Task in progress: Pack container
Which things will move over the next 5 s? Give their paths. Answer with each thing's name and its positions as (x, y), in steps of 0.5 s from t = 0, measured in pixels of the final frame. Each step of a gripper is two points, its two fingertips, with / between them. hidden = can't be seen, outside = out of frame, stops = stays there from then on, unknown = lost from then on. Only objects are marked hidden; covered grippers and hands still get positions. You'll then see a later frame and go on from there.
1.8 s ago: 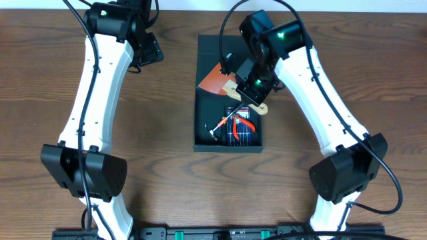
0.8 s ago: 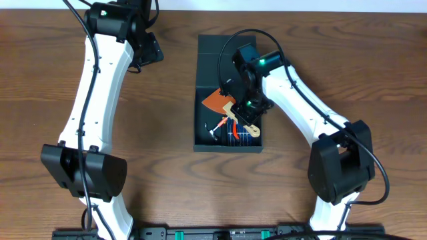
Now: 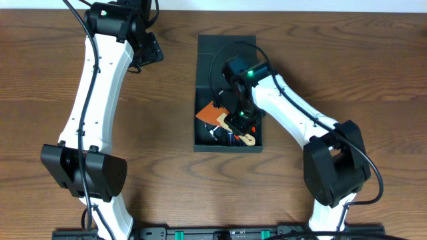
left gripper: (120, 61)/(152, 61) (120, 61)/(152, 61) (120, 61)/(152, 61) (121, 61)/(153, 60) (122, 60)/(153, 59) (135, 59)/(160, 58) (158, 57)/(172, 58) (176, 60)/(181, 63) (188, 70)/(187, 74) (190, 80)/(189, 84) (189, 83)/(187, 86)
right gripper: (232, 132)/(237, 126) (229, 141)/(240, 129) (227, 122)/(240, 113) (277, 96)/(288, 92) (328, 70)/(336, 71) (333, 67)/(339, 70) (308, 79)/(312, 81) (290, 86)/(293, 88) (279, 88)/(281, 91) (275, 91)/(276, 94) (274, 93)/(276, 96)

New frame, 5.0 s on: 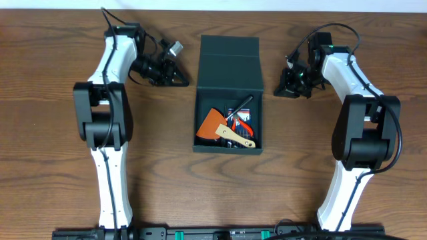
dark box with hinged lid: (229, 95) (229, 95) (229, 95) (229, 95) (229, 90) (230, 84) (231, 77) (231, 75) (232, 74) (232, 76) (233, 80)
left gripper: (189, 83)/(187, 86) (197, 86)/(196, 90) (199, 84)/(197, 88) (199, 82)/(198, 86) (199, 76)/(198, 80) (199, 70)/(198, 74) (199, 64)/(197, 68) (197, 64)/(196, 67) (195, 63)/(194, 67) (192, 65)/(191, 68) (184, 69)/(181, 72)
right gripper: (274, 93)/(276, 96) (271, 87)/(273, 90) (265, 89)/(266, 92) (262, 84)/(263, 88) (262, 80)/(264, 83) (264, 76)/(265, 79) (265, 72)/(266, 75) (266, 67)/(268, 70) (268, 64)/(269, 67) (268, 68)/(270, 72) (270, 63)/(272, 66)

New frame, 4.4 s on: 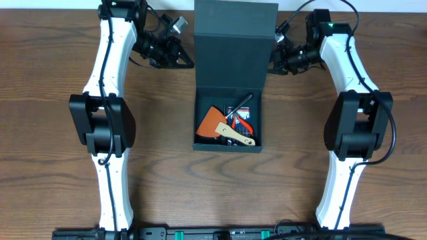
dark box with hinged lid: (232, 75) (233, 79) (231, 91) (229, 105) (228, 119) stops
left gripper: (194, 64)/(193, 67) (186, 68)/(183, 71) (192, 75)/(191, 78) (201, 84)/(203, 84) (211, 92)/(215, 91) (224, 101)/(228, 102) (224, 102)/(228, 103) (221, 102)/(226, 103) (151, 56)/(185, 58) (133, 45)/(175, 48) (133, 45)/(175, 48)
right gripper: (268, 69)/(270, 73) (270, 64)/(272, 67) (268, 68)/(270, 72) (265, 75)/(267, 78) (262, 82)/(264, 85) (277, 81)/(279, 84) (285, 80)/(291, 82) (283, 77)/(301, 80) (285, 74)/(313, 74) (287, 73)/(315, 73) (294, 66)/(321, 65)

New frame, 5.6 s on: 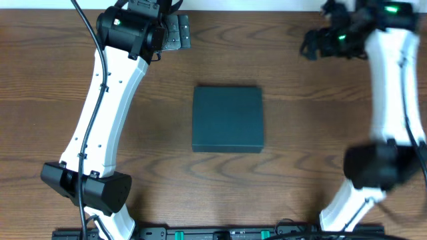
right gripper: (304, 56)/(331, 53) (332, 69)/(383, 70) (350, 84)/(424, 72) (309, 113)/(364, 94) (298, 126)/(344, 114) (298, 128)/(341, 119) (298, 128)/(339, 121) (300, 128)/(339, 123) (303, 127)/(343, 125) (298, 131)/(336, 130) (297, 132)/(334, 131)

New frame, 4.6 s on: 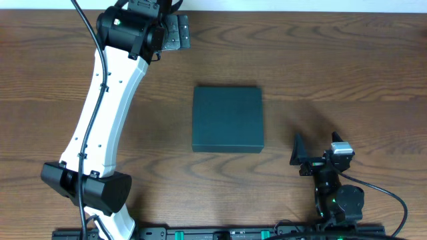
left gripper: (133, 45)/(175, 48) (133, 45)/(175, 48) (130, 42)/(172, 44) (98, 31)/(140, 31) (28, 19)/(71, 12) (9, 105)/(77, 75) (65, 115)/(111, 104) (77, 125)/(121, 117) (82, 130)/(124, 122) (85, 132)/(125, 124) (87, 134)/(127, 126)

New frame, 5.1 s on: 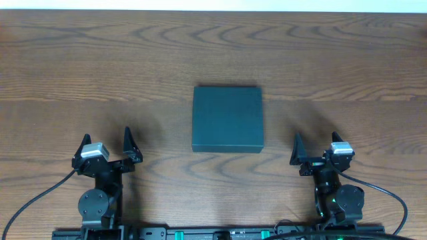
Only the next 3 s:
left gripper: (87, 134)/(127, 127) (91, 134)/(130, 127) (95, 132)/(137, 129) stops

